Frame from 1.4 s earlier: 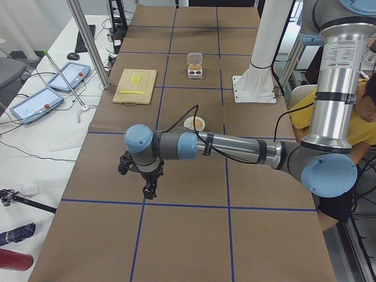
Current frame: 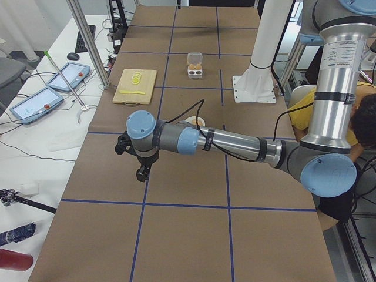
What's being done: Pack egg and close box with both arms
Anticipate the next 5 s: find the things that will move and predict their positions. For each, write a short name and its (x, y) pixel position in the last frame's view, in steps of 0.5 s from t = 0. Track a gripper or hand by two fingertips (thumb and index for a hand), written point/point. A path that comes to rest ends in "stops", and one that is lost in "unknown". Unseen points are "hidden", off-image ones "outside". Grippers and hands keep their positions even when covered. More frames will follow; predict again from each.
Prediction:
hand on the left: outside outside (330, 182)/(324, 187) (343, 169)/(340, 174) (361, 150)/(362, 155) (361, 148)/(363, 154) (333, 172)/(330, 178) (324, 179)/(320, 186) stops
hand on the right: outside outside (327, 177)/(323, 185) (323, 178)/(320, 185) (318, 178)/(316, 185) (317, 178)/(315, 185) (322, 178)/(319, 185) (324, 177)/(321, 184) stops
robot's left gripper: (146, 179)/(155, 160) (149, 168)/(159, 151) (165, 142)/(173, 127) (178, 124)/(184, 110) (187, 127)/(192, 115) (194, 126)/(197, 115) (195, 126)/(198, 117) stops

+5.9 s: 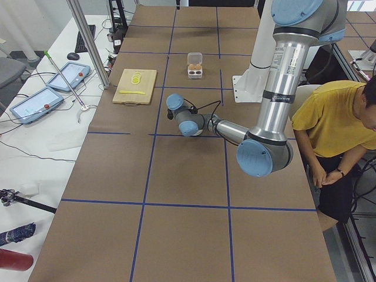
robot's left gripper: (194, 128)/(196, 120) (196, 128)/(198, 121) (194, 124)/(196, 117) (185, 118)/(187, 111) (183, 95)/(185, 89) (187, 77)/(189, 71) (190, 71)/(192, 65) (193, 71)/(195, 65) (196, 71)/(197, 65) (196, 71)/(198, 65) (196, 72)/(198, 62)

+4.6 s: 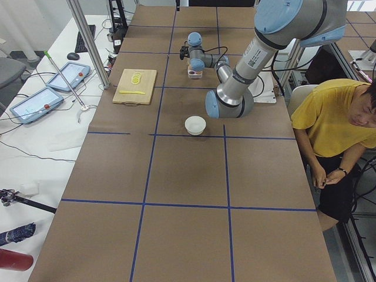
hand on the right: (327, 177)/(324, 184) (327, 179)/(324, 185) (328, 180)/(324, 186) (328, 181)/(324, 188) (328, 182)/(325, 188) (327, 184)/(324, 190) (328, 184)/(325, 190) (329, 183)/(326, 188) outside outside (338, 184)/(337, 189)
robot's left gripper: (196, 71)/(198, 65) (195, 72)/(198, 61) (188, 77)/(190, 66) (175, 92)/(180, 80) (169, 99)/(174, 88) (164, 100)/(170, 88) (161, 111)/(167, 99) (153, 133)/(161, 120) (135, 168)/(146, 153) (128, 195)/(141, 178) (138, 191)/(147, 172)
robot's right gripper: (178, 12)/(177, 9) (178, 12)/(178, 9) (177, 21)/(177, 18) (180, 41)/(181, 38) (186, 53)/(187, 52) (191, 62)/(191, 62) (184, 52)/(184, 52) (177, 32)/(177, 32) (176, 17)/(176, 16) (176, 6)/(175, 2) (177, 6)/(176, 1)

